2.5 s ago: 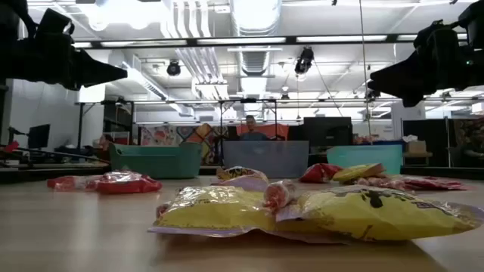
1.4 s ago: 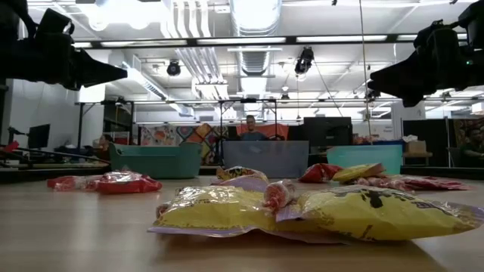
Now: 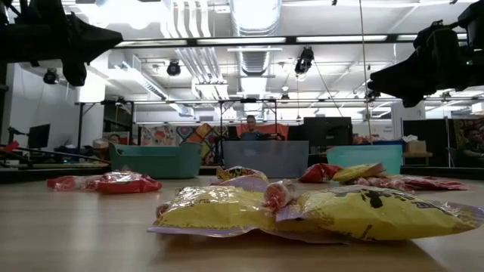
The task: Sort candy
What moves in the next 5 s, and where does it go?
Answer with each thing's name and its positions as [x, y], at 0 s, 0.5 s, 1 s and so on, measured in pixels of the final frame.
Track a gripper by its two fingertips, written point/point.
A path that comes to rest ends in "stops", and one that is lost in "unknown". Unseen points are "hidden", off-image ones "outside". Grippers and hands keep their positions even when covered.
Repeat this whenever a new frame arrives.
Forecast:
small red candy packet: [67, 183] [67, 183] [67, 183] [67, 183] [67, 183] [62, 181] [100, 122] [145, 100] hidden hidden hidden
robot's left gripper: [122, 38]/[122, 37] [130, 67]/[130, 67] [75, 144]/[76, 143] [70, 164]/[76, 163] [66, 178]/[70, 181] [61, 185]/[62, 185] [92, 124]/[92, 124] [154, 90]/[154, 90] [143, 133]/[145, 133] [141, 142]/[147, 143] [168, 73]/[172, 68]
robot's right gripper: [370, 89]/[367, 96] [369, 85]/[368, 96] [368, 83]/[367, 94] [366, 77]/[366, 89] [367, 77]/[366, 89] [367, 77]/[366, 89] [367, 77]/[366, 90] [366, 78]/[366, 90] [365, 84]/[368, 95] [365, 83]/[367, 94] [366, 56]/[366, 73]

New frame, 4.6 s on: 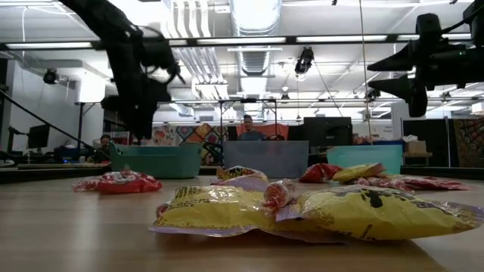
yellow candy packet: [358, 172] [358, 172] [358, 172] [358, 173] [358, 174] [349, 154] [344, 118] [358, 121] [357, 136] hidden hidden
clear-wrapped candy roll: [384, 184] [384, 184] [384, 184] [384, 184] [389, 182] [397, 180] stops
clear-wrapped candy roll: [427, 183] [427, 183] [427, 183] [427, 183] [432, 182] [441, 181] stops
robot's left gripper: [141, 137]/[148, 137] [165, 65]/[167, 60] [152, 31]/[151, 19] [160, 34]/[161, 25] [165, 49]/[166, 42] [166, 53]/[168, 46] [164, 63]/[166, 55] [166, 64]/[168, 56] [165, 66]/[164, 60] [151, 87]/[151, 81] [100, 124]/[86, 120]
robot's right gripper: [365, 79]/[366, 93] [369, 73]/[371, 88] [396, 119]/[395, 124] [368, 148]/[368, 147] [367, 179]/[367, 173] [365, 168]/[365, 168] [325, 88]/[325, 88] [359, 122]/[359, 122] [351, 135]/[351, 135] [342, 131]/[352, 133] [333, 87]/[341, 97]

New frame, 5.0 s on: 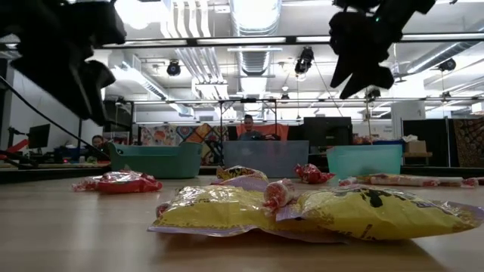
clear-wrapped candy roll: [97, 184] [97, 184] [97, 184] [94, 185] [83, 184] [92, 144] [147, 70] [206, 35] [226, 45] [237, 47] hidden
robot's left gripper: [100, 124]/[86, 120] [95, 154]/[93, 155] [104, 169]/[106, 169] [99, 184]/[102, 185] [88, 184]/[89, 184] [95, 146]/[95, 146] [150, 73]/[150, 72] [210, 36]/[210, 35] [227, 47]/[228, 46] [238, 50]/[239, 48] [238, 60]/[238, 54]
robot's right gripper: [333, 87]/[341, 97] [335, 93]/[343, 101] [334, 94]/[342, 102] [334, 94]/[342, 102] [334, 94]/[342, 102] [334, 94]/[342, 102] [312, 88]/[319, 94] [248, 66]/[253, 69] [230, 52]/[234, 60] [228, 56]/[231, 62] [234, 66]/[234, 66]

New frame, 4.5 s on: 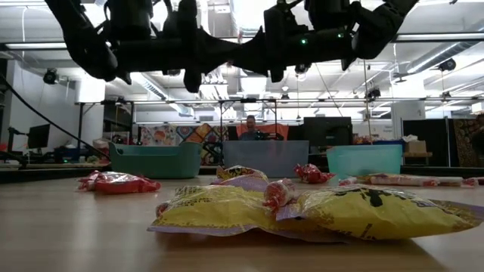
clear-wrapped candy roll: [237, 47] hidden hidden hidden hidden hidden hidden hidden hidden hidden [229, 125]
robot's left gripper: [238, 50]/[239, 48] [238, 60]/[238, 54] [226, 97]/[229, 88] [223, 81]/[222, 72] [208, 65]/[204, 54] [181, 42]/[176, 30] [176, 27]/[170, 16] [169, 20]/[162, 8] [166, 18]/[160, 6] [166, 23]/[159, 10] [157, 31]/[150, 16]
robot's right gripper: [228, 56]/[231, 62] [234, 66]/[234, 66] [270, 116]/[270, 116] [263, 112]/[263, 112] [257, 118]/[257, 118] [252, 151]/[254, 152] [230, 157]/[245, 161] [217, 157]/[235, 161] [221, 178]/[238, 179] [228, 176]/[228, 176] [240, 121]/[240, 121]

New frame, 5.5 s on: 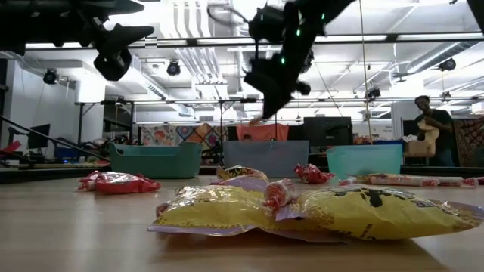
clear-wrapped candy roll: hidden hidden hidden hidden hidden hidden hidden hidden hidden [156, 40] [167, 51]
robot's left gripper: [150, 28]/[143, 11] [147, 47]/[142, 28] [76, 100]/[74, 79] [15, 117]/[11, 105] [21, 145]/outside outside outside outside outside [128, 73]/[128, 73] [168, 65]/[169, 65]
robot's right gripper: [267, 119]/[267, 119] [264, 124]/[269, 124] [256, 82]/[260, 85] [262, 80]/[265, 83] [282, 87]/[284, 91] [294, 86]/[295, 90] [303, 90]/[304, 94] [304, 92]/[305, 96] [294, 108]/[295, 111] [212, 68]/[211, 75] [177, 36]/[178, 46]

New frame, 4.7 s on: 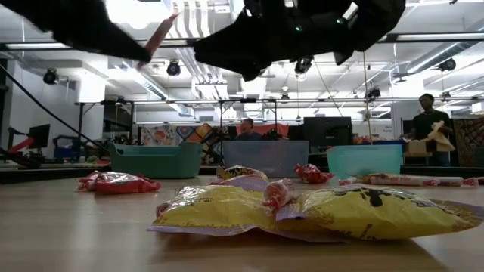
clear-wrapped candy roll: [156, 40] [175, 58] [194, 76] [209, 91] hidden hidden hidden hidden hidden hidden hidden
robot's left gripper: [150, 57]/[150, 57] [170, 71]/[170, 71] [171, 71]/[173, 69] [162, 62]/[165, 58] [149, 50]/[151, 45] [139, 62]/[139, 55] [91, 114]/[86, 111] [107, 141]/[101, 145] [105, 174]/[100, 179] [101, 180]/[100, 180] [126, 132]/[126, 132]
robot's right gripper: [195, 48]/[197, 56] [174, 35]/[176, 44] [176, 43]/[177, 45] [221, 84]/[222, 84] [261, 119]/[264, 120] [259, 114]/[267, 117] [260, 81]/[265, 88] [264, 83]/[269, 91] [265, 84]/[270, 92] [269, 93]/[274, 100] [268, 97]/[274, 105]

